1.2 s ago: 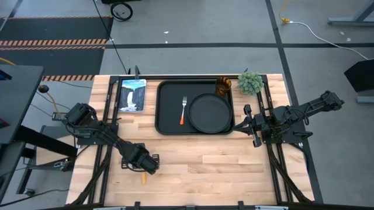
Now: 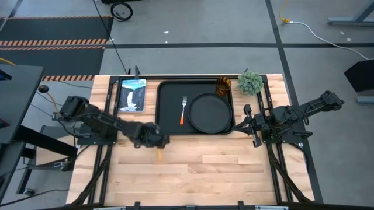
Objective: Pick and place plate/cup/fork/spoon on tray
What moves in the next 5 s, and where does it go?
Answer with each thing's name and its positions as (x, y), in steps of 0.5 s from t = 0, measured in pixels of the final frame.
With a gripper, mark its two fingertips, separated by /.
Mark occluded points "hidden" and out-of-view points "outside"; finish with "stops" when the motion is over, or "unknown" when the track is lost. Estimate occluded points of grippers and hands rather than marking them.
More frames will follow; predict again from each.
spoon with light orange handle: (158, 143) (167, 118) (172, 105) (175, 105) stops
robot's left gripper: (158, 143)/(160, 143) (170, 116)/(172, 116) (175, 104)/(177, 104) (176, 105)/(178, 106) (175, 108)/(177, 108) (174, 106)/(179, 108) (196, 97)/(197, 101) (207, 99)/(207, 104) (204, 116)/(203, 122) (181, 125)/(181, 128) (160, 124)/(160, 124)
robot's right gripper: (233, 129)/(233, 129) (233, 130)/(232, 129) (233, 130)/(232, 129) (232, 130)/(232, 129) (232, 130)/(232, 129) (232, 130)/(232, 129) (241, 116)/(241, 115) (243, 108)/(244, 107) (242, 108)/(242, 108) (241, 104)/(241, 104) (242, 101)/(242, 100)

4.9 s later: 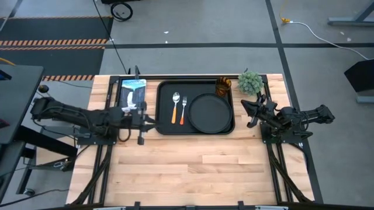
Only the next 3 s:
robot's left gripper: (164, 123)/(164, 124) (147, 128)/(147, 129) (149, 133)/(148, 134) (143, 137)/(143, 138) stops

